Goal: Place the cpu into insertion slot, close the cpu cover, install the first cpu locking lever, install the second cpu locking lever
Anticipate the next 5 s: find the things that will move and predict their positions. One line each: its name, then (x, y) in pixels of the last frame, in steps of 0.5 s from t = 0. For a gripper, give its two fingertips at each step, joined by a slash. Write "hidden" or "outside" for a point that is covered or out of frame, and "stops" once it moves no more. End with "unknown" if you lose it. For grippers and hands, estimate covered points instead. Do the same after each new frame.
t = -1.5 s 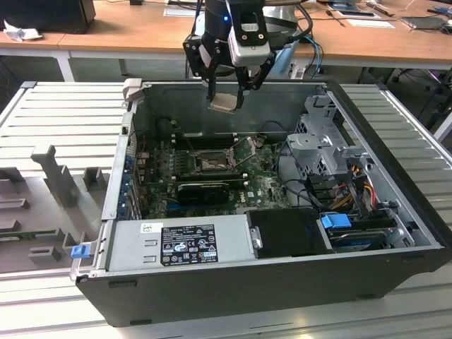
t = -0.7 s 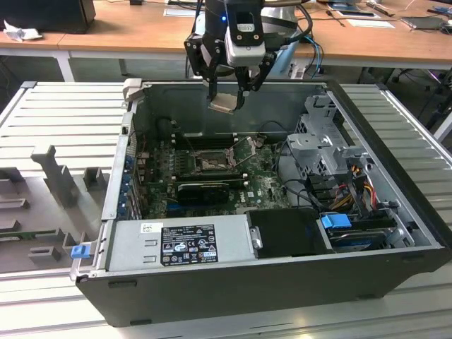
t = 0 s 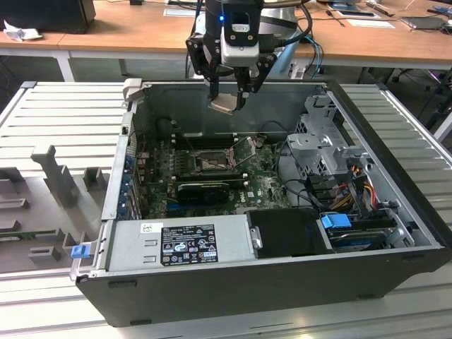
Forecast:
gripper: (239, 108)/(216, 100) (239, 109)/(218, 100) (239, 111)/(218, 101) (239, 111)/(219, 102) (239, 112)/(219, 102) (239, 113)/(220, 102) (239, 114)/(222, 102) (239, 115)/(223, 102) (239, 115)/(224, 102) (238, 117)/(226, 103) (237, 119)/(228, 104)

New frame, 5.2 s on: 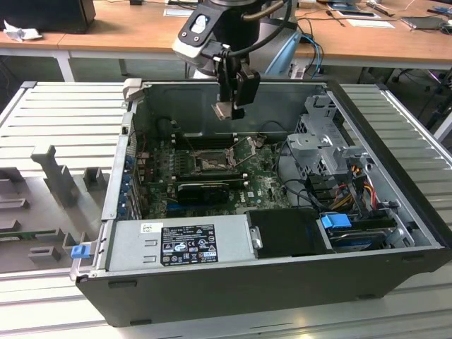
square silver CPU: (228, 109) (228, 112) (228, 113) (228, 115) (227, 118) (227, 120) (227, 121) (227, 125) (226, 126) (226, 129) (225, 131)
gripper: (236, 119)/(227, 105) (236, 121)/(227, 106) (235, 123)/(228, 108) (234, 126)/(228, 111) (234, 127)/(228, 112) (234, 128)/(228, 113) (233, 129)/(229, 114) (232, 134)/(229, 118) (232, 136)/(228, 121) (232, 138)/(228, 123) (231, 140)/(228, 125)

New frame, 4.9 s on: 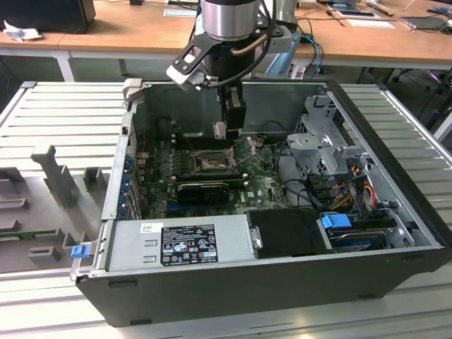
square silver CPU: (225, 131) (225, 132) (225, 133) (225, 135) (225, 138) (224, 140) (224, 143) (223, 146) (223, 148) stops
gripper: (231, 140)/(228, 124) (231, 141)/(228, 125) (231, 142)/(228, 127) (231, 144)/(227, 129) (231, 147)/(227, 132) (230, 151)/(227, 136) (229, 153)/(227, 138) (229, 156)/(226, 141) (228, 158)/(226, 142) stops

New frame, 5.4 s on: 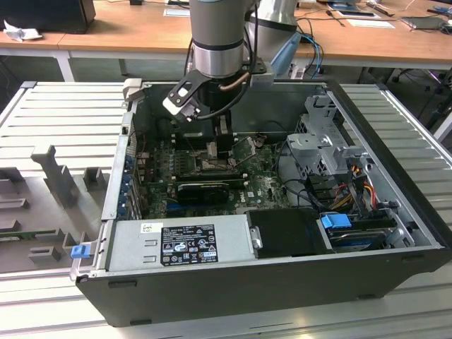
square silver CPU: (218, 150) (217, 153) (217, 154) (217, 155) (217, 156) (216, 157) (215, 158) (214, 159) stops
gripper: (223, 159)/(221, 144) (221, 161)/(219, 147) (221, 162)/(219, 148) (221, 163)/(218, 148) (220, 164)/(218, 149) (220, 166)/(218, 151) (219, 166)/(217, 152) (218, 168)/(216, 154) stops

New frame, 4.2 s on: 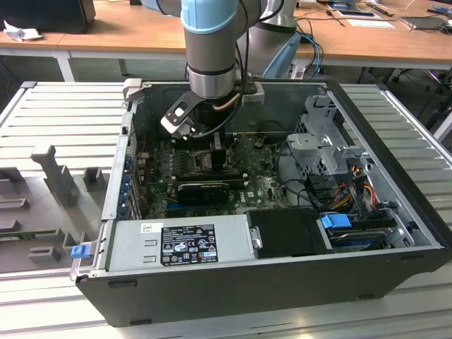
gripper: (218, 170)/(215, 156) (217, 172)/(215, 157) (216, 171)/(214, 156) (215, 170)/(214, 156) (215, 169)/(214, 156) (215, 170)/(213, 155) (215, 170)/(213, 154) (216, 169)/(213, 153) (216, 166)/(214, 153) (215, 160)/(215, 158) (215, 158)/(215, 158)

